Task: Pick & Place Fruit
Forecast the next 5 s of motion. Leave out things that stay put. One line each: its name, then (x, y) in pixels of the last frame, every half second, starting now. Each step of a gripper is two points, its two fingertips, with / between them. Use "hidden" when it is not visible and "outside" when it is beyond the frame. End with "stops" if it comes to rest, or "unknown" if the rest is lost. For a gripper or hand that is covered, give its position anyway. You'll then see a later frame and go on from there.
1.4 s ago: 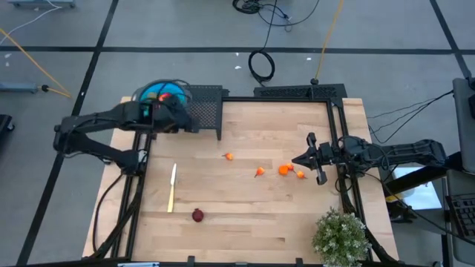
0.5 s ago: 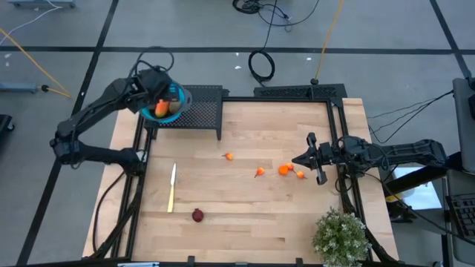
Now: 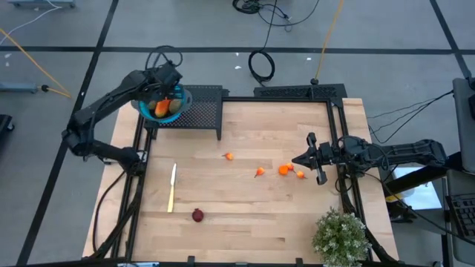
blue and grey bowl: (162, 102) (162, 101) (162, 101) (162, 101) (168, 94) stops
robot's left gripper: (157, 92)/(167, 92) (157, 94)/(168, 94) (156, 93)/(167, 93) (153, 92)/(166, 92) (169, 105)/(183, 105) (171, 108)/(185, 110) (173, 110)/(187, 114) (173, 104)/(186, 113) (186, 110)/(197, 119) (193, 148)/(203, 157) (192, 186)/(205, 192)

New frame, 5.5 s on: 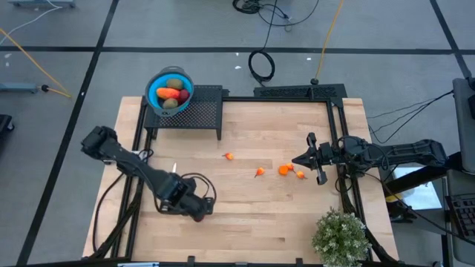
dark red pomegranate: (197, 215) hidden hidden hidden hidden hidden hidden hidden hidden (219, 175) (220, 172)
robot's left gripper: (185, 212)/(201, 213) (186, 214)/(202, 211) (186, 214)/(202, 210) (186, 214)/(202, 210) (188, 217)/(204, 212) (190, 219)/(205, 214) (189, 218)/(204, 214) (192, 217)/(201, 214) (198, 205)/(207, 204) (214, 173)/(219, 178) (227, 182)/(225, 194)

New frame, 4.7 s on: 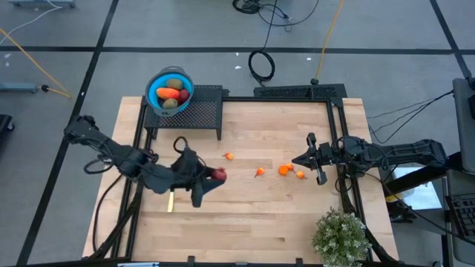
dark red pomegranate: (219, 175) (220, 169) (221, 164) (208, 128) (194, 97) (183, 96) (171, 95) (164, 92) hidden hidden hidden
robot's left gripper: (222, 173)/(225, 182) (222, 190)/(215, 205) (225, 159)/(225, 170) (210, 120)/(217, 124) (194, 97)/(203, 100) (167, 95)/(177, 97) (154, 93)/(164, 94) (159, 89)/(169, 90) (161, 82)/(170, 83) stops

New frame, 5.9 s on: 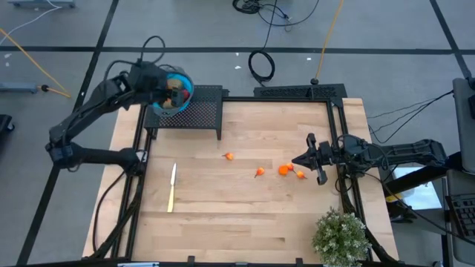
robot's left gripper: (176, 91)/(186, 94) (192, 117)/(202, 123) (219, 135)/(226, 145) (226, 138)/(233, 150) (220, 142)/(225, 154) (203, 143)/(206, 154) (194, 145)/(196, 157) (190, 145)/(191, 156) stops
robot's right gripper: (292, 161)/(292, 161) (292, 161)/(292, 161) (292, 161)/(292, 161) (292, 164)/(292, 164) (294, 166)/(294, 165) (298, 175)/(298, 174) (304, 183)/(304, 179) (304, 180)/(306, 170) (301, 182)/(304, 172) stops

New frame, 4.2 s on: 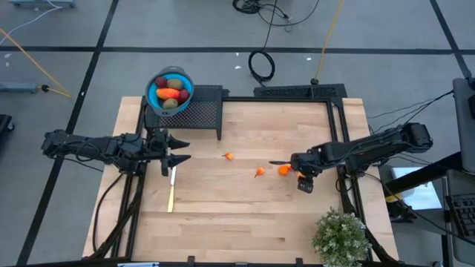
yellow-orange cherry: (301, 174) (301, 175) (300, 178) (298, 179) (295, 172) (293, 165) (293, 159) (294, 155) (288, 148) (281, 156) (280, 158)
robot's left gripper: (190, 145)/(191, 156) (190, 145)/(191, 156) (190, 145)/(191, 156) (190, 144)/(191, 155) (191, 143)/(190, 153) (191, 144)/(190, 152) (191, 144)/(190, 152) (191, 144)/(190, 152) (191, 144)/(190, 152) (195, 143)/(193, 149) (211, 152)/(211, 159)
robot's right gripper: (300, 183)/(302, 173) (300, 184)/(303, 174) (300, 181)/(302, 176) (298, 189)/(299, 187) (281, 181)/(280, 178) (286, 168)/(284, 163) (293, 164)/(293, 158) (296, 166)/(296, 160) (287, 148)/(284, 144) (275, 163)/(275, 162) (278, 161)/(279, 158)

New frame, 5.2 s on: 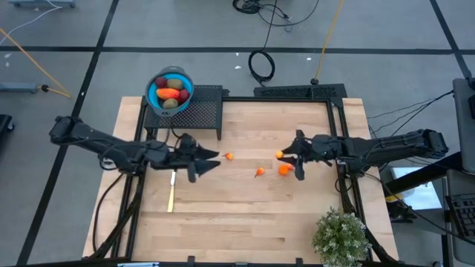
yellow-orange cherry: (279, 154) (277, 155) (277, 161) (277, 165) (272, 166) (266, 166) (265, 165) (262, 163) (256, 160) (252, 159) hidden
robot's left gripper: (220, 154)/(221, 163) (245, 158)/(249, 169) (264, 158)/(272, 169) (267, 158)/(276, 167) (266, 157)/(276, 167) (263, 158)/(273, 167) (265, 161)/(272, 167) (265, 162)/(270, 166) (263, 163)/(267, 166) (244, 144)/(248, 147) (216, 108)/(221, 110)
robot's right gripper: (277, 159)/(278, 155) (274, 157)/(274, 152) (275, 162)/(275, 157) (274, 169)/(274, 164) (269, 170)/(269, 165) (263, 171)/(263, 166) (263, 169)/(263, 164) (263, 170)/(264, 165) (265, 174)/(266, 164) (272, 176)/(273, 166) (271, 171)/(271, 171)

